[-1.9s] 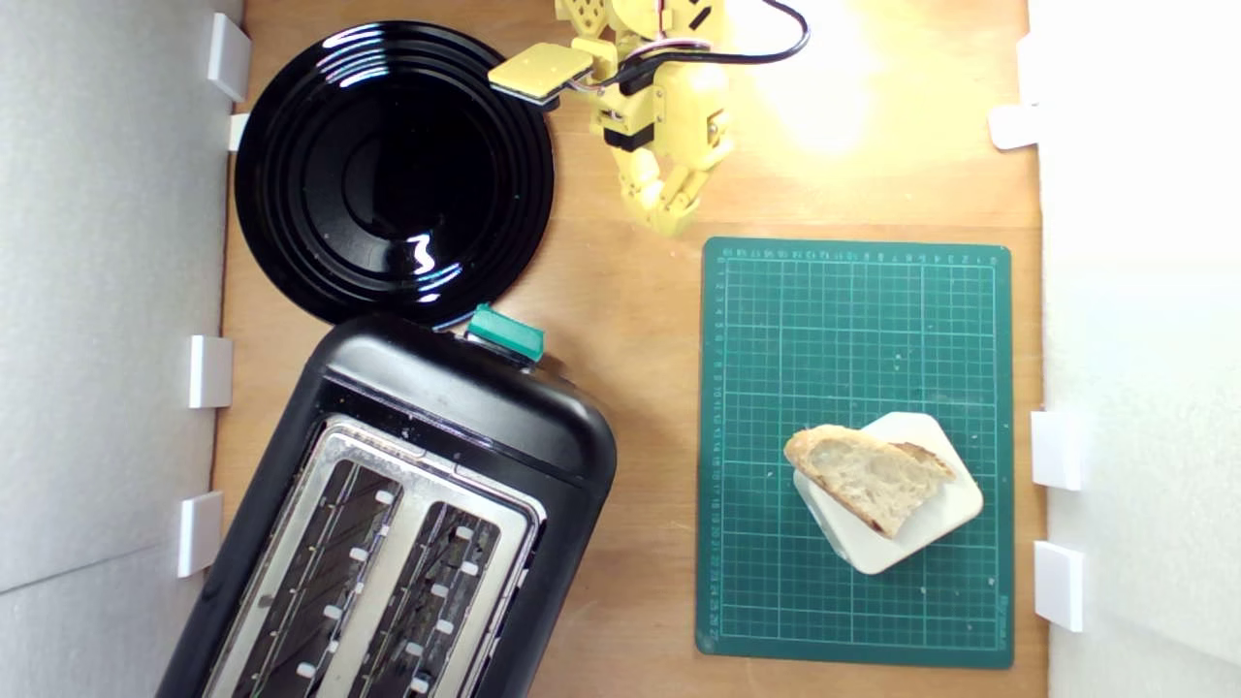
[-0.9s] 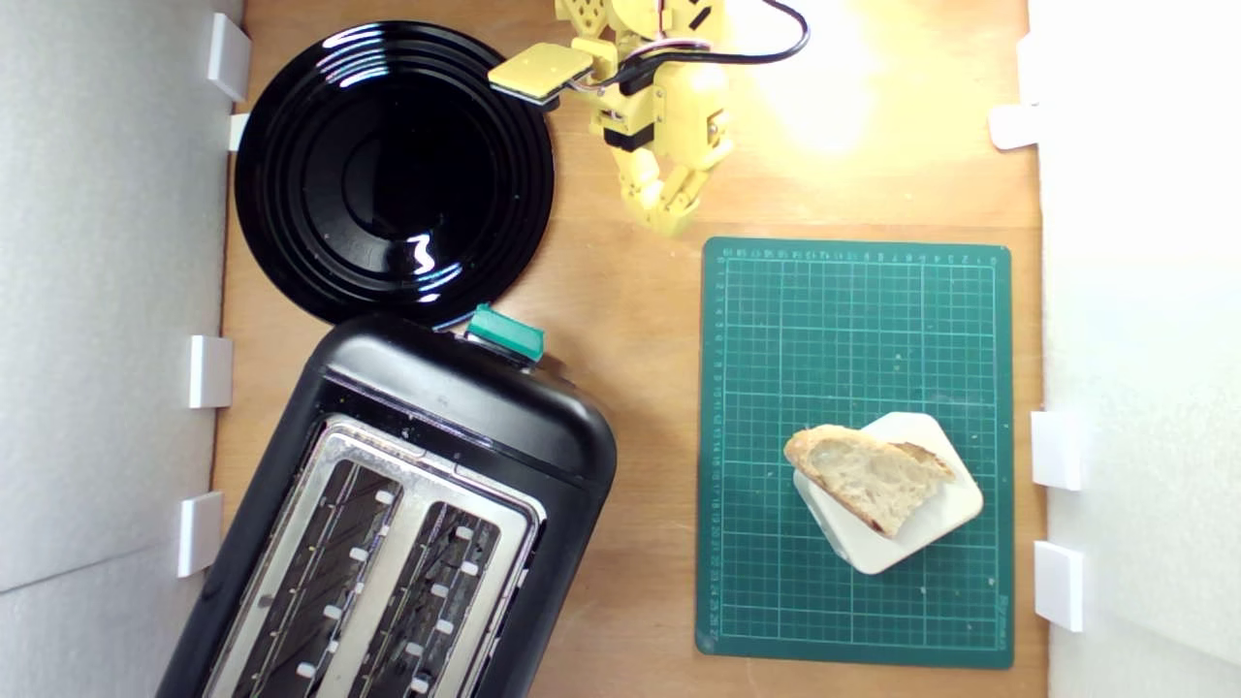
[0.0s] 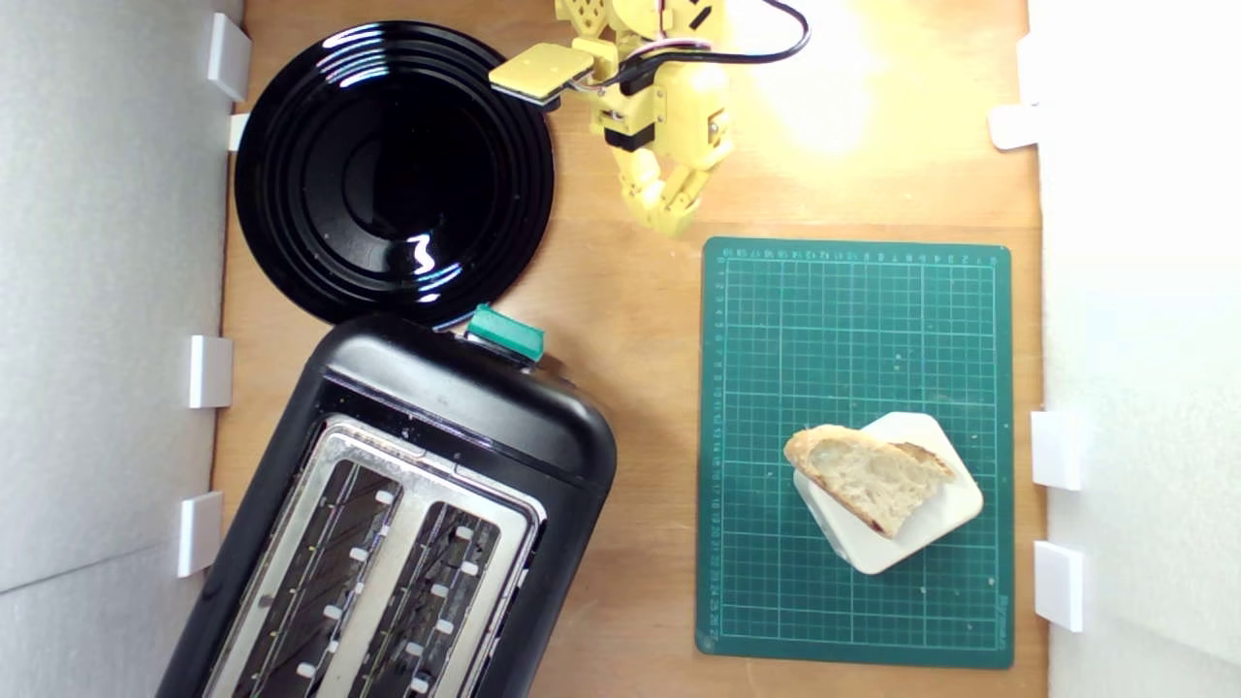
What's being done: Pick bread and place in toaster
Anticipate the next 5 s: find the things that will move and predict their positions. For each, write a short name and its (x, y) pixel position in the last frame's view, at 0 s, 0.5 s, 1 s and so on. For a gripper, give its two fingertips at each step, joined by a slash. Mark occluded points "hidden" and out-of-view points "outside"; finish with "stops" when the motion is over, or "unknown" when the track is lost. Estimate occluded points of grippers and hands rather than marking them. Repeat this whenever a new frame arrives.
robot's right gripper: (661, 224)/(659, 222) (661, 224)/(659, 222) (661, 224)/(659, 222) (662, 243)/(661, 242) (685, 291)/(684, 290) (697, 306)/(696, 305) (754, 280)/(753, 280) (766, 301)/(752, 303) (782, 326)/(758, 331) (778, 363)/(754, 363) (829, 365)/(801, 367)

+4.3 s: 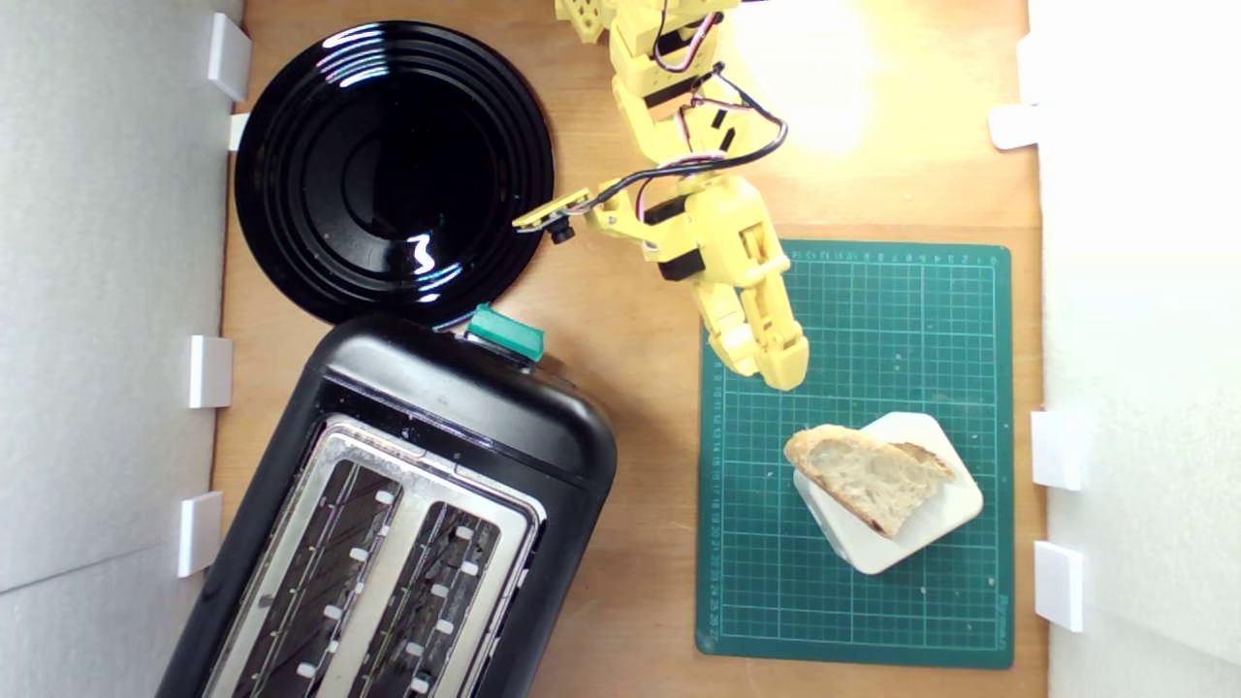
robot's right gripper: (779, 348)/(755, 350) (812, 362)/(785, 364) (830, 374)/(803, 376) (812, 389)/(788, 387) (809, 390)/(786, 388) (803, 391)/(784, 386) (814, 405)/(783, 393) (834, 423)/(800, 412) (846, 439)/(811, 431) (857, 441)/(821, 435) (859, 455)/(827, 448)

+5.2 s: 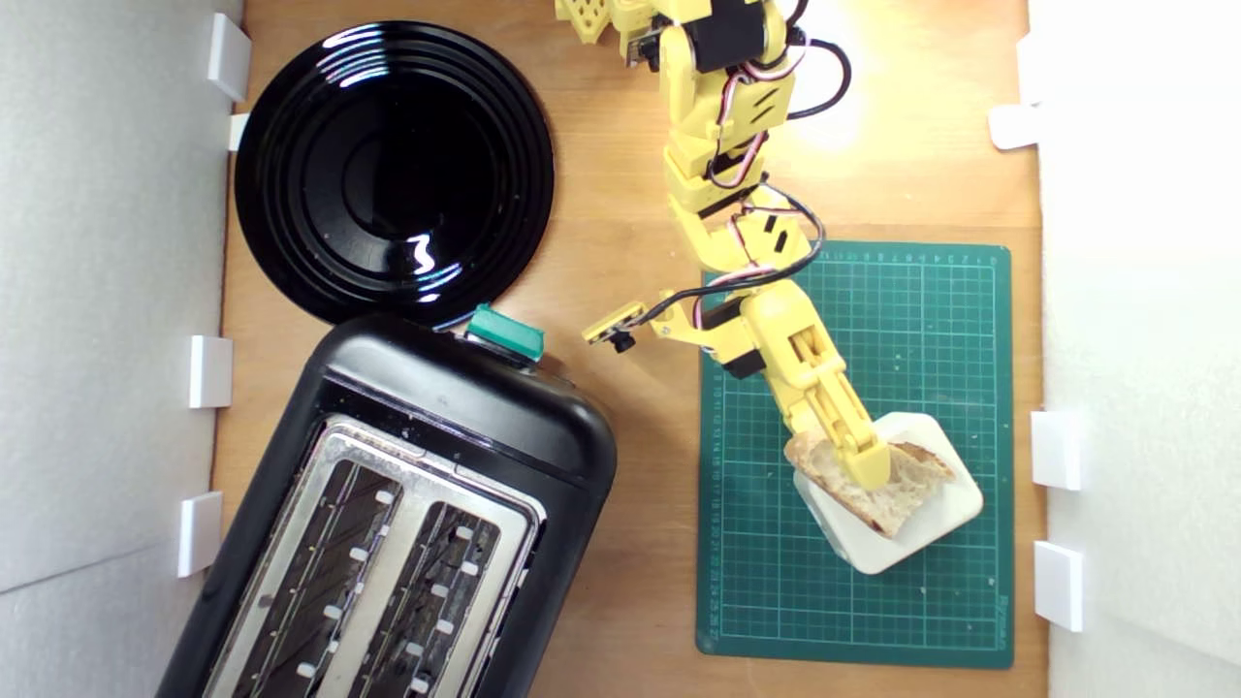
slice of bread: (869, 477) (867, 482) (865, 487) (869, 494) (829, 494) (790, 494) (723, 494) (710, 476) (676, 449) (550, 396) (466, 398)
robot's right gripper: (860, 458)/(828, 451) (850, 450)/(829, 446) (823, 440)/(815, 438) (821, 444)/(815, 444) (874, 481)/(865, 487) (821, 534)/(804, 530) (712, 508)/(692, 496) (740, 480)/(706, 476) (727, 442)/(672, 431) (612, 388)/(547, 373) (503, 369)/(445, 346)

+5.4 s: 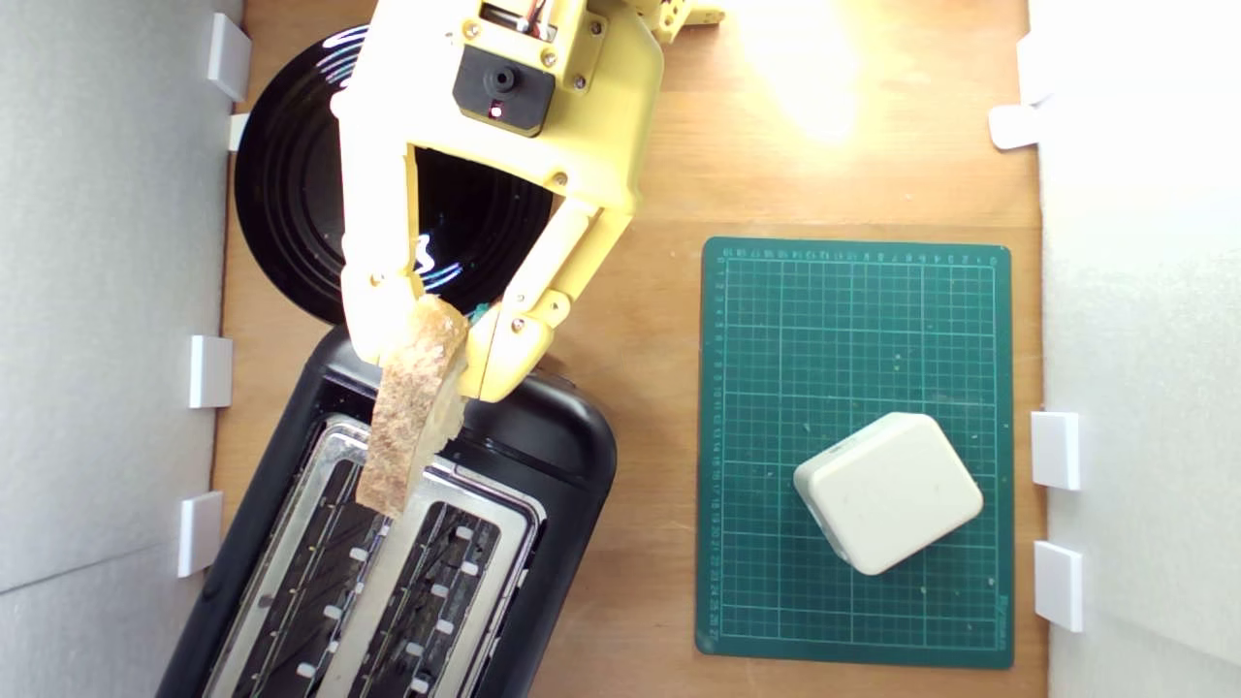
slice of bread: (415, 405) (356, 412) (329, 440) (321, 477) (308, 493) (293, 489) (303, 493) (309, 506) (310, 525) (320, 540) (327, 550)
robot's right gripper: (466, 408)/(415, 383) (399, 424)/(355, 396) (371, 470)/(328, 441) (369, 509)/(328, 481) (347, 528)/(305, 499) (331, 531)/(292, 503) (331, 532)/(292, 503) (333, 548)/(294, 520) (337, 562)/(299, 535) (351, 583)/(316, 558) (356, 599)/(323, 574)

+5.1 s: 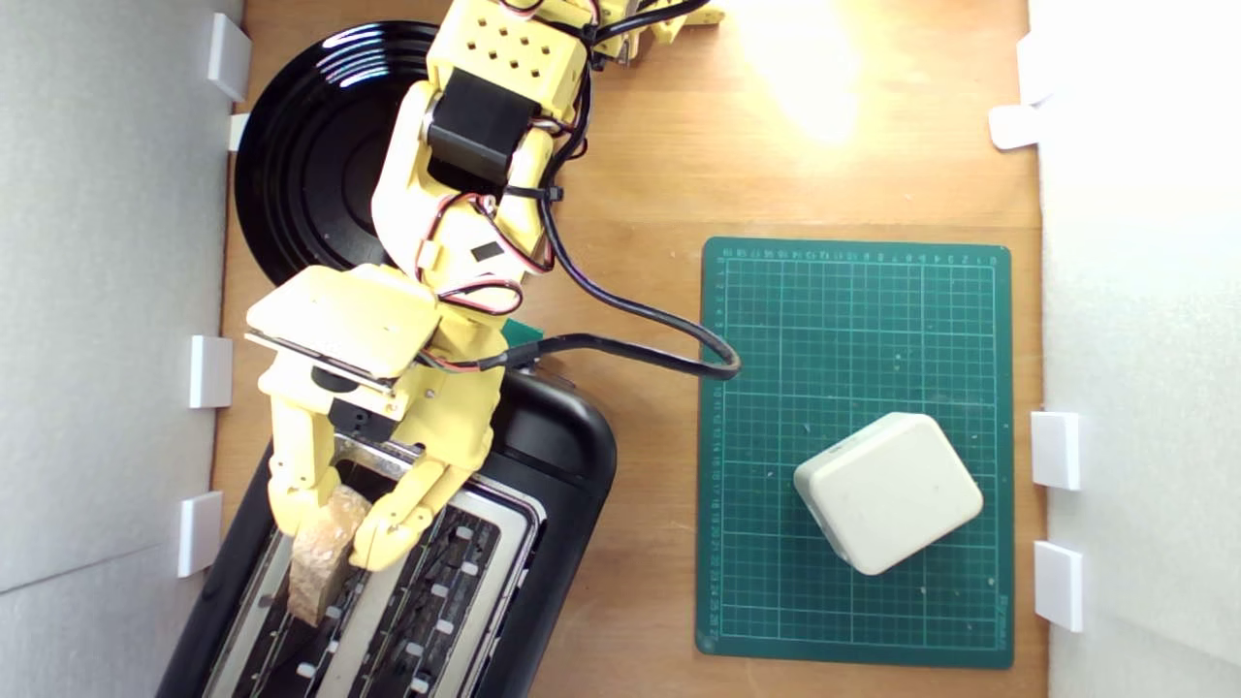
slice of bread: (328, 553) (326, 562) (318, 588) stops
robot's right gripper: (356, 599)/(323, 574) (364, 628)/(291, 577) (342, 640)/(250, 580) (456, 603)/(378, 548) (660, 471)/(600, 441) (700, 364)/(667, 352) (702, 310)/(689, 306) (685, 276)/(675, 272) (675, 237)/(666, 232) (659, 232)/(651, 225) (659, 232)/(651, 225)

